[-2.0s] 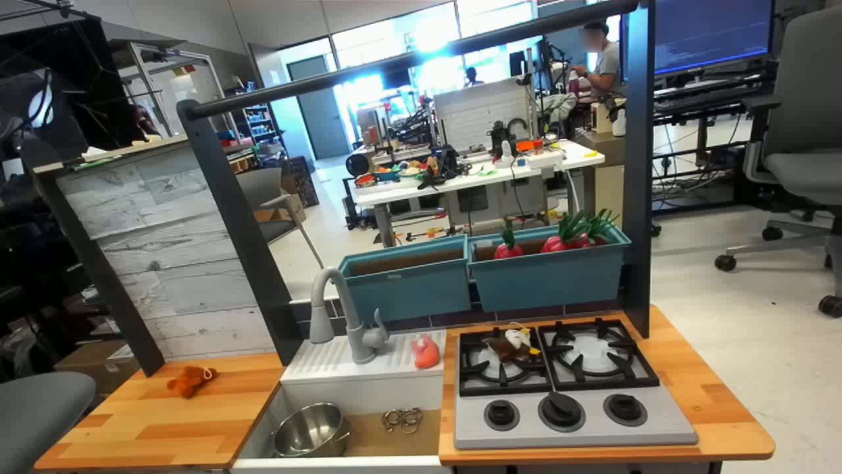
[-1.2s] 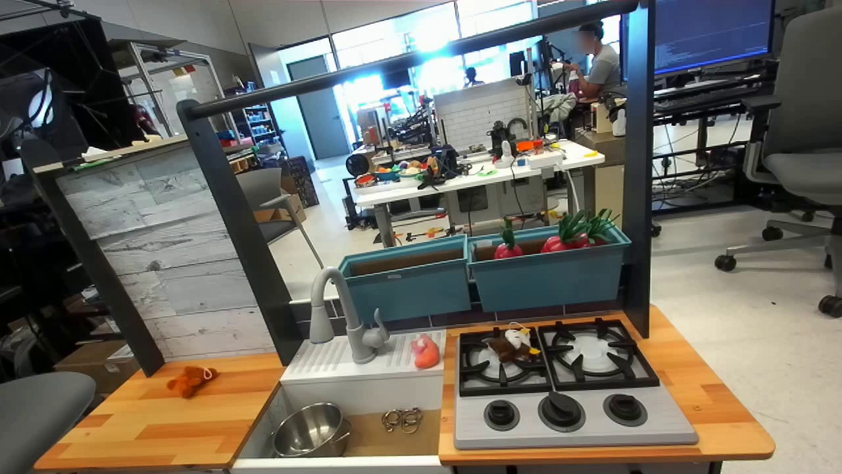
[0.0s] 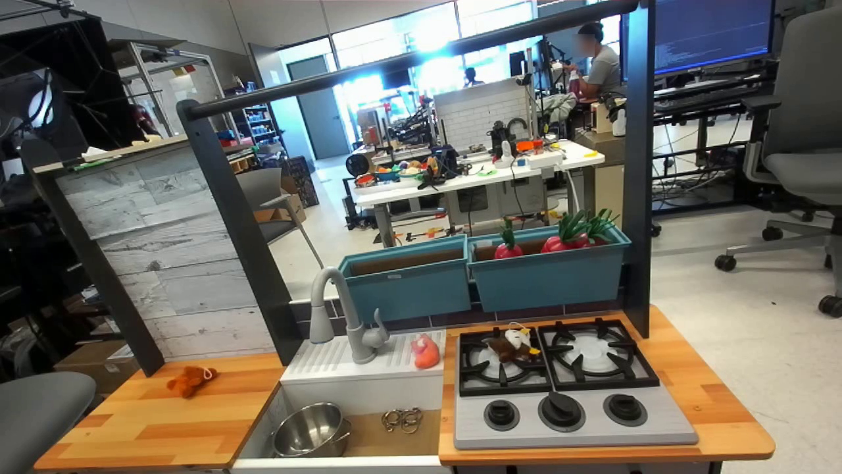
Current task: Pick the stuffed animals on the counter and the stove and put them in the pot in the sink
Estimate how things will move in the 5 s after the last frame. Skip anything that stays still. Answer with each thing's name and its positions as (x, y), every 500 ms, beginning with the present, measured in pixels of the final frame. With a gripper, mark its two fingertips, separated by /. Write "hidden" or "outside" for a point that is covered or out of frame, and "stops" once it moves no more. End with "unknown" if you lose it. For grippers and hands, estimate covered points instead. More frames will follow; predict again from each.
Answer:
gripper: outside outside outside (55, 159)/(17, 169) (71, 205)/(31, 216) (61, 201)/(21, 213) (85, 218)/(45, 229) (189, 270)/(150, 282) (196, 290)/(156, 300) (192, 317)/(151, 328) (201, 365)/(162, 377)

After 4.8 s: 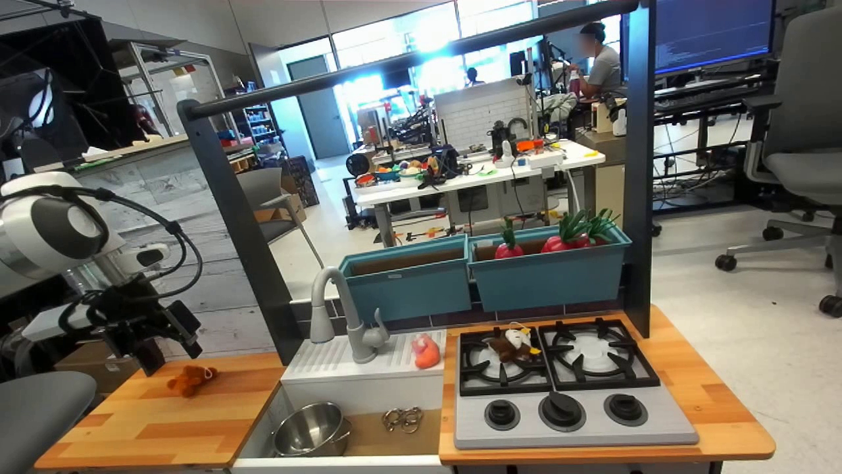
orange-brown stuffed animal: (191, 381) (191, 381) (191, 381) (190, 381) (197, 377) (217, 363) (235, 388) (271, 413) (287, 413) (298, 408) (303, 402)
gripper: (198, 354)/(158, 366) (197, 365)/(158, 376) (208, 369)/(170, 378) (215, 381)/(187, 388) (199, 387)/(191, 389) (224, 372)/(219, 373) (246, 392)/(241, 392) (288, 412)/(282, 410) (320, 401)/(315, 399) (318, 389)/(313, 387) (320, 407)/(315, 406)

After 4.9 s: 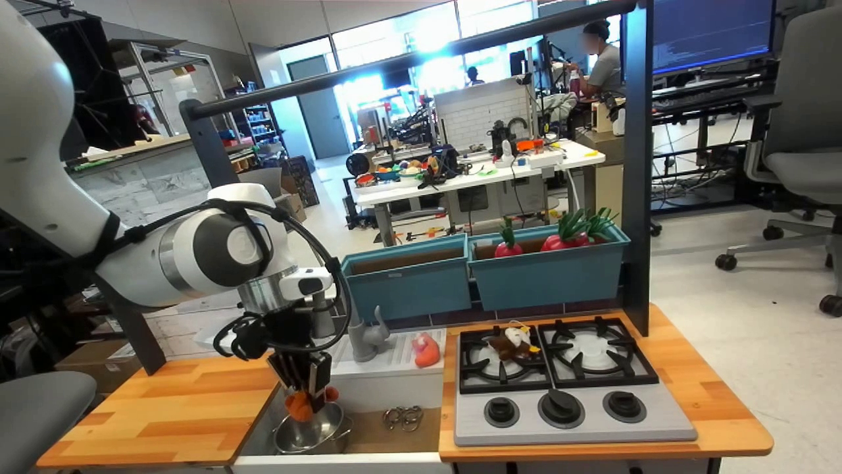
orange-brown stuffed animal: (307, 403) (277, 398) (278, 391) (287, 394) (299, 408) (312, 432) stops
gripper: (321, 410)/(316, 408) (291, 394)/(286, 395) (291, 392)/(285, 393) (305, 394)/(300, 395) (311, 398)/(295, 400) (309, 401)/(273, 407) (275, 426)/(232, 433) (260, 422)/(214, 423) (261, 419)/(215, 420) (317, 299)/(273, 297) (400, 210)/(357, 197)

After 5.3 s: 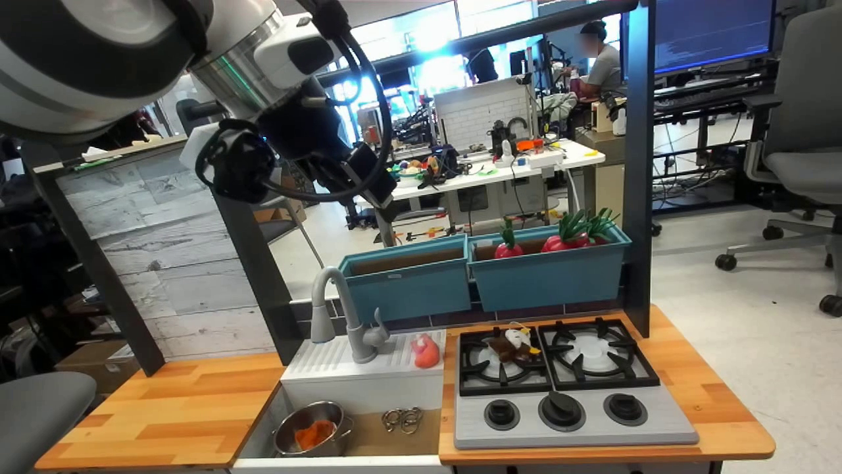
gripper: (392, 216)/(351, 203) (398, 231)/(352, 226) (431, 230)/(382, 232) (425, 254)/(365, 258) (420, 285)/(354, 292) (425, 279)/(361, 287) (434, 290)/(383, 293) (462, 303)/(417, 307) (469, 339)/(421, 344) (457, 340)/(410, 346) (444, 337)/(399, 343)

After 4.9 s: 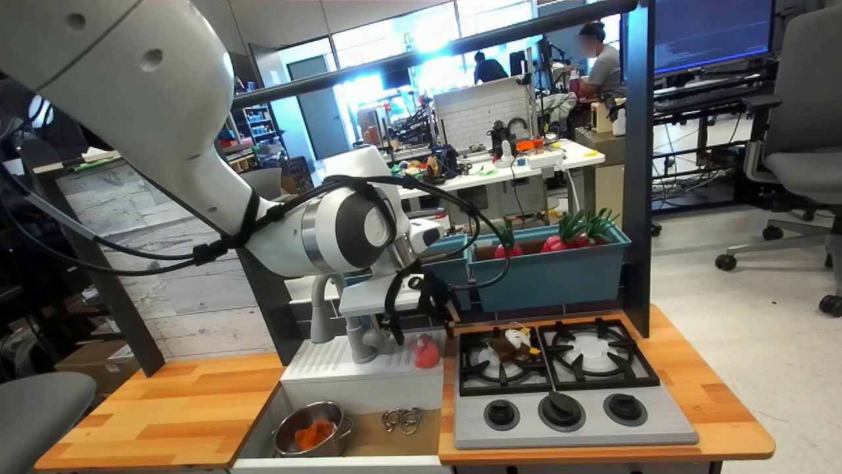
pink stuffed animal: (425, 352) (425, 352) (425, 352) (427, 352) (432, 355) (434, 364) (385, 419) (308, 429) (275, 391) (293, 401) (297, 403)
gripper: (451, 336)/(405, 343) (433, 339)/(390, 346) (448, 344)/(405, 351) (447, 357)/(422, 361) (447, 363)/(442, 364) (445, 364)/(440, 367) (401, 412)/(396, 416) (300, 431)/(294, 435) (287, 378)/(281, 381) (306, 398)/(301, 402) (305, 415)/(299, 419)

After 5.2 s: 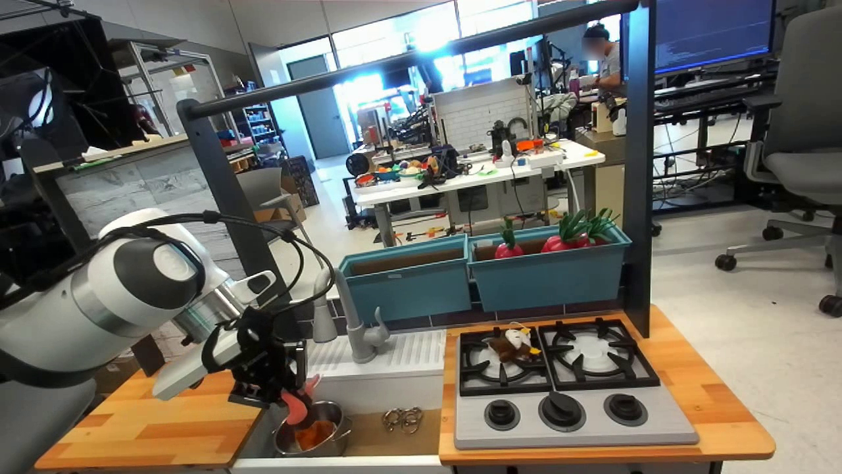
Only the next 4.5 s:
pink stuffed animal: (297, 403) (299, 403) (316, 434) stops
gripper: (309, 406)/(304, 410) (306, 395)/(299, 400) (315, 384)/(281, 404) (325, 392)/(273, 423) (333, 398)/(267, 424) (353, 382)/(280, 399) (356, 372)/(284, 394) (367, 245)/(311, 262) (371, 248)/(317, 259) (372, 246)/(318, 257)

